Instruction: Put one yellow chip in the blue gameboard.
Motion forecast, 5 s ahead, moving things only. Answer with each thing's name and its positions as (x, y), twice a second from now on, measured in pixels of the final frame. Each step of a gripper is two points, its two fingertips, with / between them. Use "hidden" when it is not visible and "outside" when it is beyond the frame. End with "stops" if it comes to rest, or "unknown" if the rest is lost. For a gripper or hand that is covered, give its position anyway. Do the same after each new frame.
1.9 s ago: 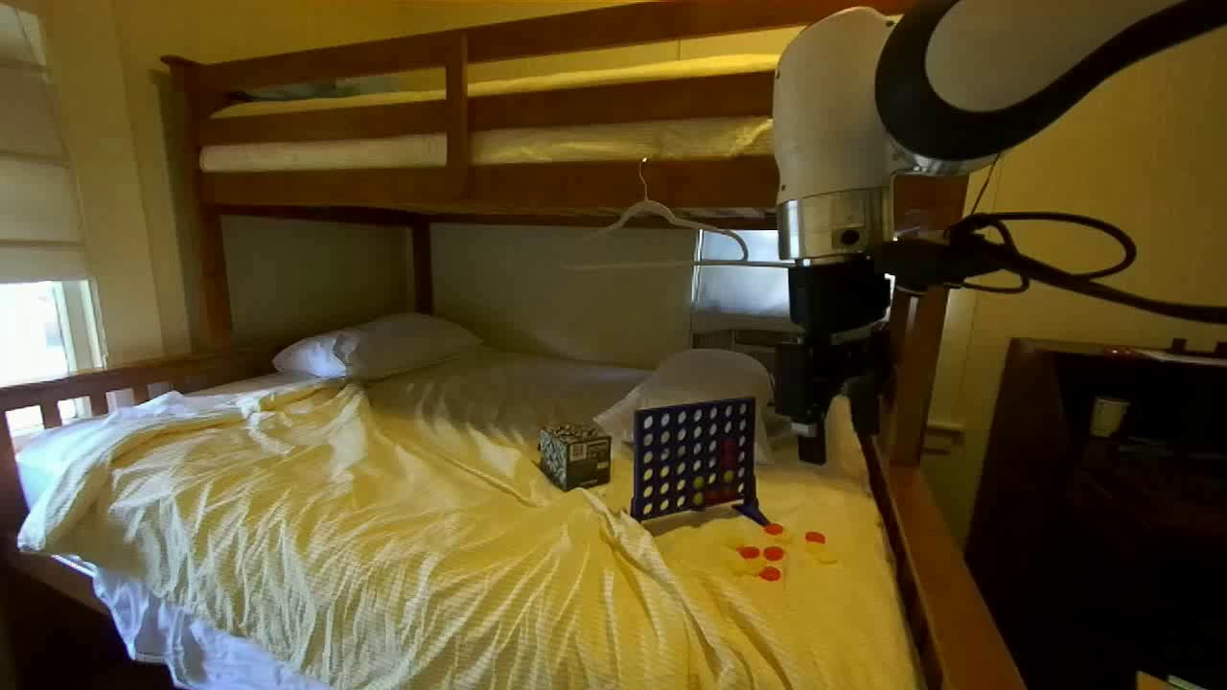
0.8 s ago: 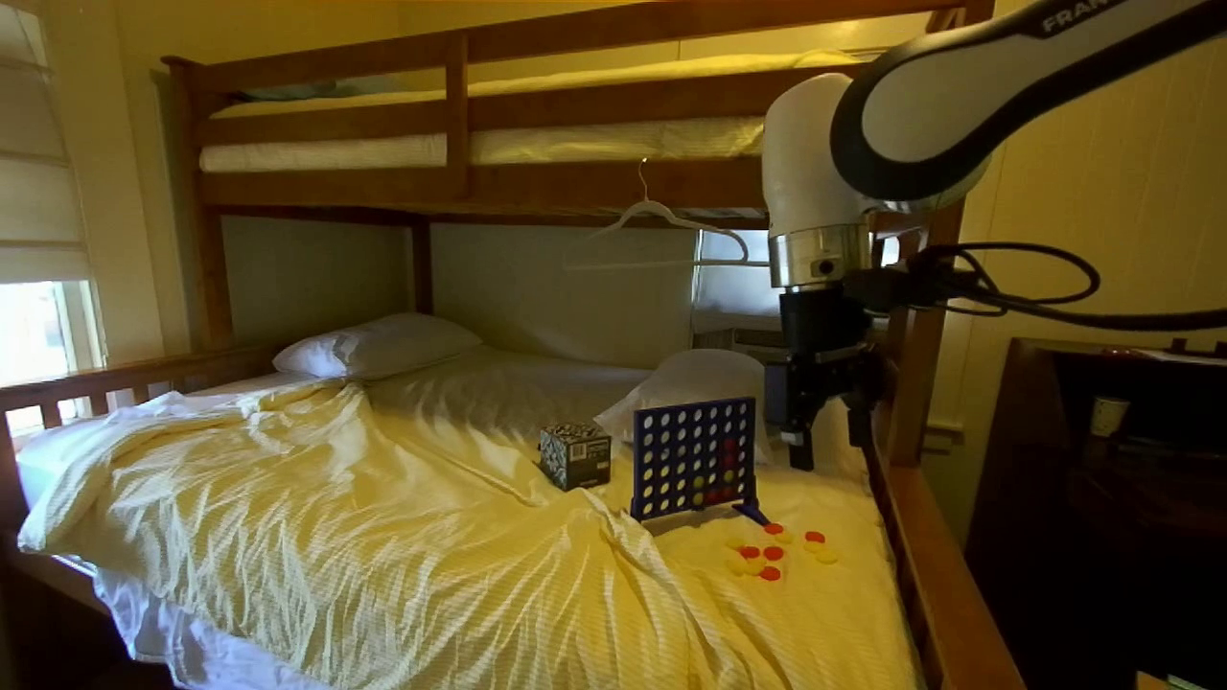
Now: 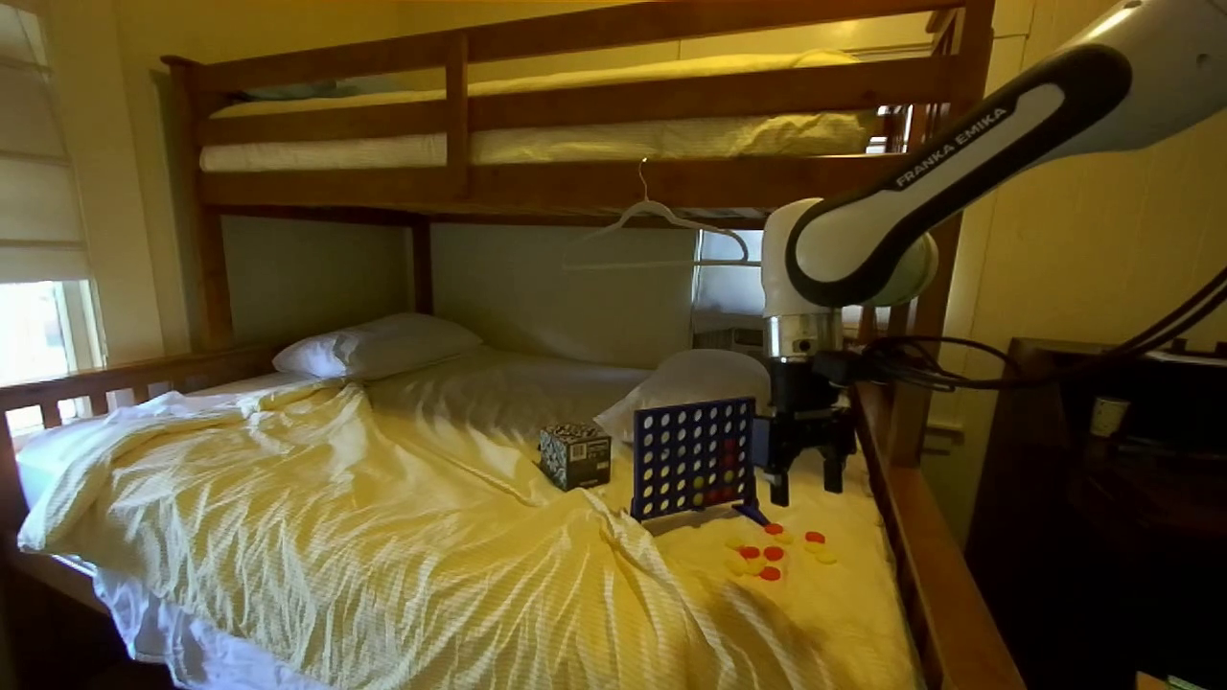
gripper: (831, 490)/(782, 503) (858, 497)/(808, 504) (879, 500)/(828, 501) (875, 498)/(826, 500) (862, 486)/(825, 495) (870, 494)/(843, 508) (852, 493)/(830, 509) (832, 506)/(811, 524) (818, 512)/(797, 530) (810, 518)/(790, 535) (806, 523)/(784, 539)

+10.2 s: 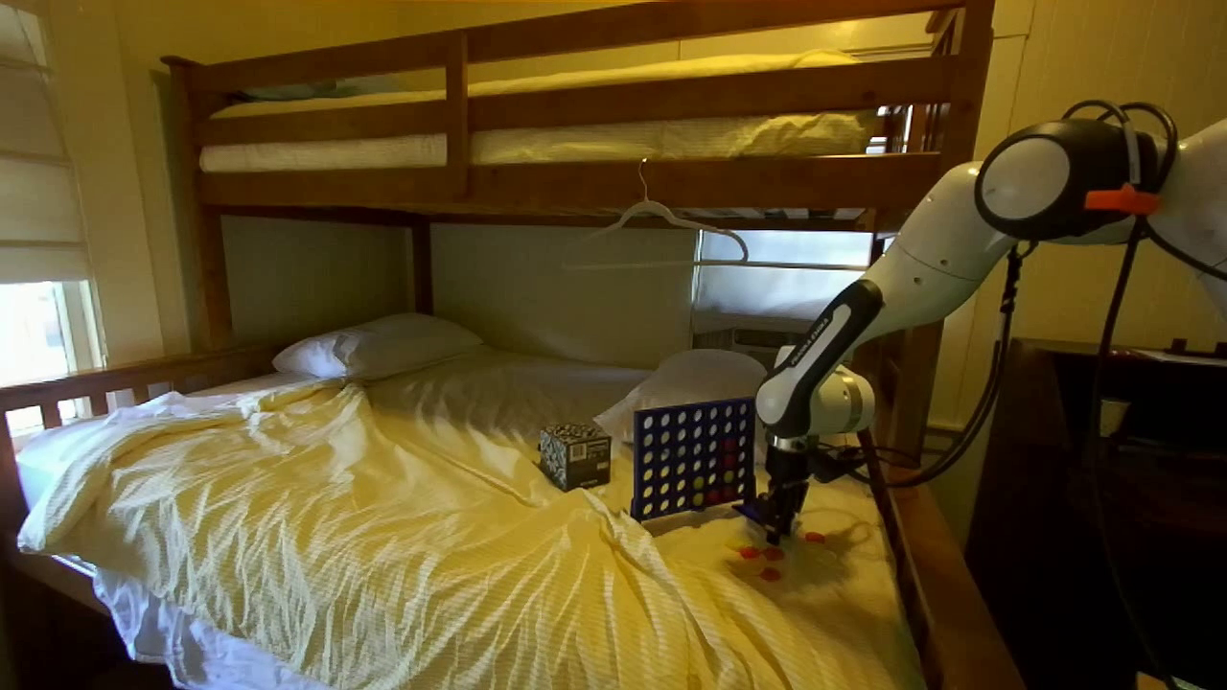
yellow chip: (782, 537) (778, 534) (774, 516) (760, 463) (733, 409) (732, 387) (742, 390) (744, 390) (740, 385) stops
gripper: (784, 536)/(775, 542) (779, 532)/(770, 537) (778, 512)/(768, 516) (764, 464)/(751, 466) (731, 403)/(717, 404) (733, 379)/(718, 378) (750, 391)/(735, 389) (748, 389)/(733, 387) (745, 378)/(730, 376) (740, 375)/(725, 373) (735, 380)/(720, 379)

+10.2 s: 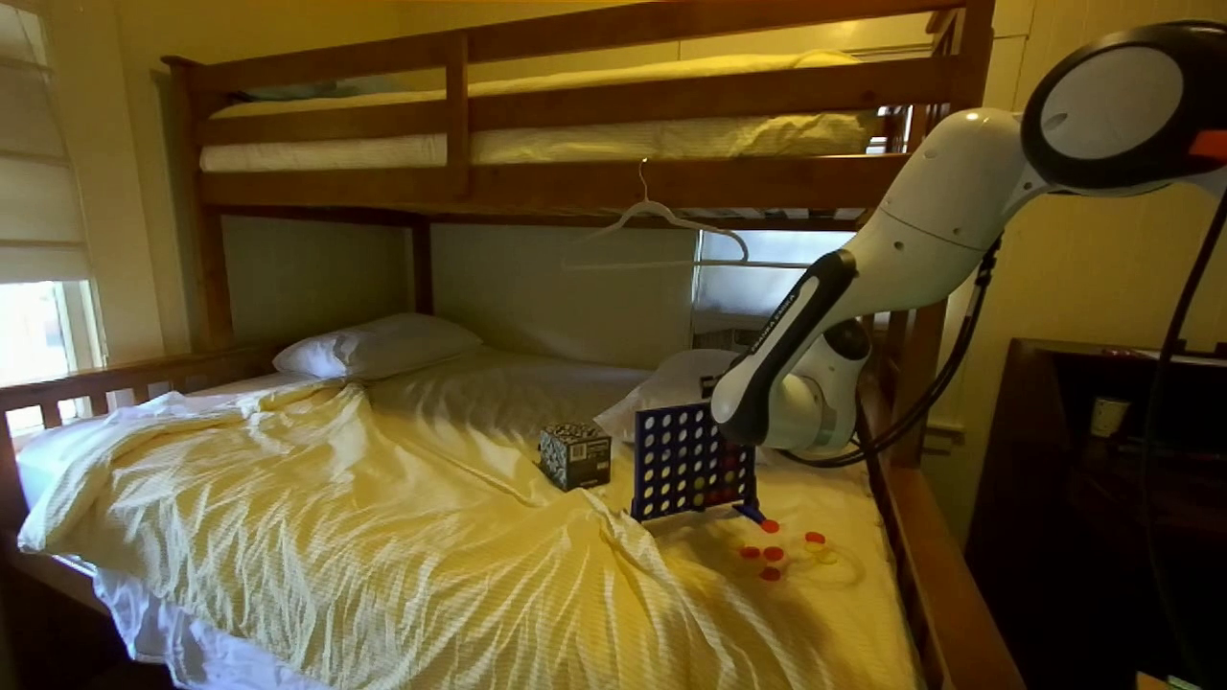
gripper: (717, 391)/(702, 393) (716, 393)/(701, 396) (716, 393)/(701, 396) (715, 393)/(701, 396) (722, 393)/(697, 398) (732, 392)/(692, 398) (731, 381)/(691, 383) (745, 375)/(705, 374) (779, 388)/(739, 390) (800, 411)/(760, 419) (811, 428)/(772, 438)

